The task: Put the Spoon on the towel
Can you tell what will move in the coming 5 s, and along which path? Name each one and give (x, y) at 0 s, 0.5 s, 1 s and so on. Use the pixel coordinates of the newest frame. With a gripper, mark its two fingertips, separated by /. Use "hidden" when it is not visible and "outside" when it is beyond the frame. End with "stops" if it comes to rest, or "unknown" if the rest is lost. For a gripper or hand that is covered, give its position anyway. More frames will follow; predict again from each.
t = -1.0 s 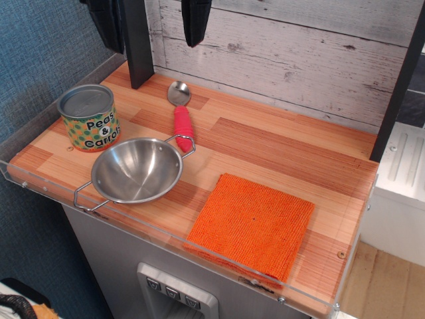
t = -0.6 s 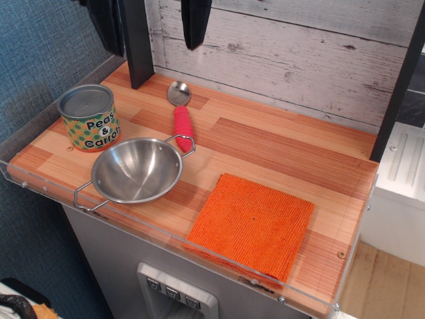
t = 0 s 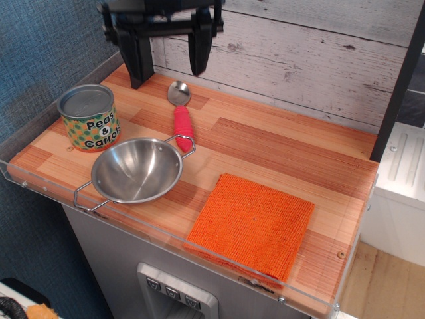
spoon with red handle: (182, 115) (182, 115) (182, 115) (182, 115) (182, 111) (187, 99) (211, 76) (222, 89) (230, 154) (245, 202) (256, 226)
black robot gripper: (139, 81)/(198, 75) (155, 100)/(204, 93) (165, 118)/(208, 110) (166, 130)/(206, 123) (171, 128)/(201, 123) (178, 116)/(200, 111) (203, 92)/(224, 86) (213, 109)/(239, 97) (219, 176)/(248, 160) (233, 222)/(263, 210) (246, 247)/(275, 237)

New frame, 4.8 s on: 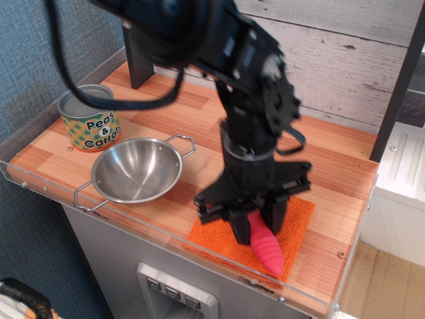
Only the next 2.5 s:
black robot gripper: (244, 243)/(274, 233) (243, 243)/(275, 234) (222, 208)/(267, 196) (201, 173)/(258, 157) (170, 136)/(234, 122) (125, 96)/(186, 92)

